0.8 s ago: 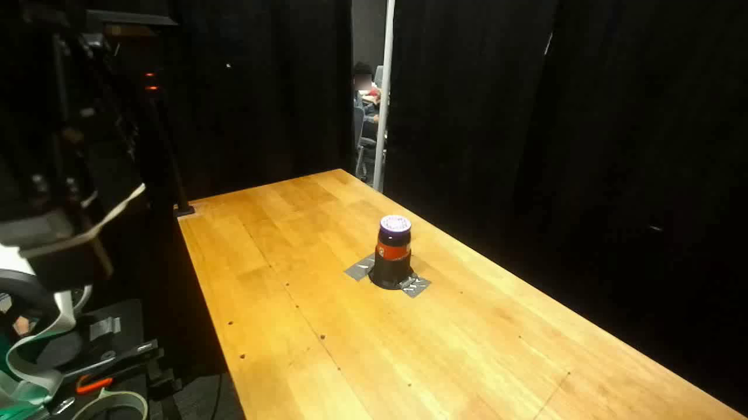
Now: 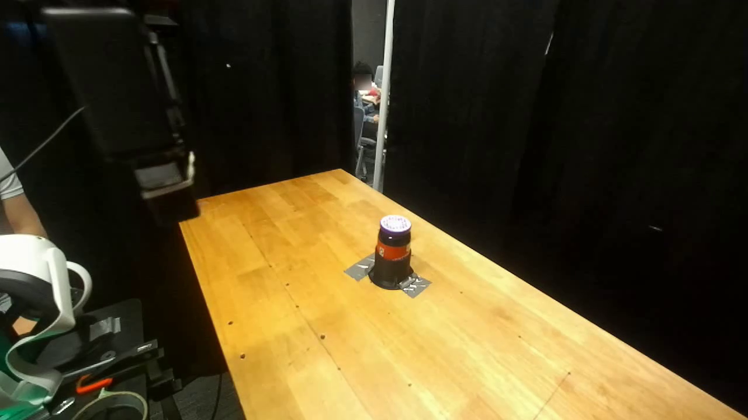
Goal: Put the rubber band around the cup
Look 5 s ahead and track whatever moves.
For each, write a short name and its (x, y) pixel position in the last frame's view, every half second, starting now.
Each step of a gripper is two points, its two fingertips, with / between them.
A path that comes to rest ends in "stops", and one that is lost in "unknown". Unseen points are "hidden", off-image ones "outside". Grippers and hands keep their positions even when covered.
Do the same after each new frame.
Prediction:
pale rubber band: (168, 176) (251, 173) (333, 169) (378, 177) (398, 197) (409, 218) (404, 230) (398, 233) (395, 234) stops
gripper: (179, 223)/(182, 180) (313, 167)/(283, 152) (361, 170)/(331, 157) (392, 189)/(364, 174) (414, 213)/(386, 197) (423, 233)/(397, 215) (418, 246)/(395, 226) (405, 251)/(383, 229) (402, 250)/(381, 228) (389, 260)/(368, 235) (387, 260)/(372, 244)

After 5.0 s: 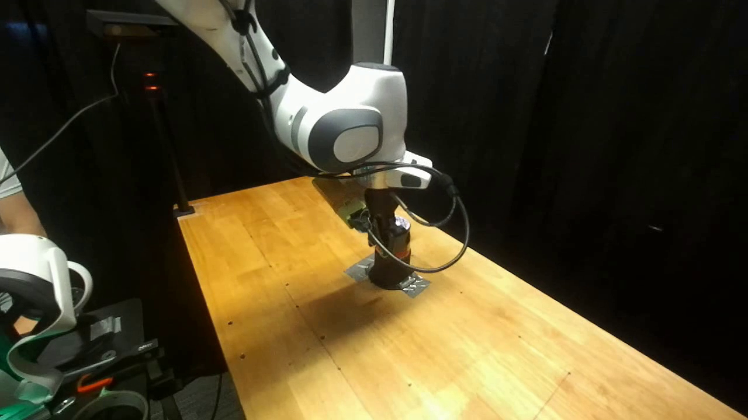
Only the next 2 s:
gripper: (387, 260)/(372, 244) (379, 254)/(378, 252) (373, 243)/(373, 243) (367, 233)/(366, 232) (364, 221)/(364, 220)

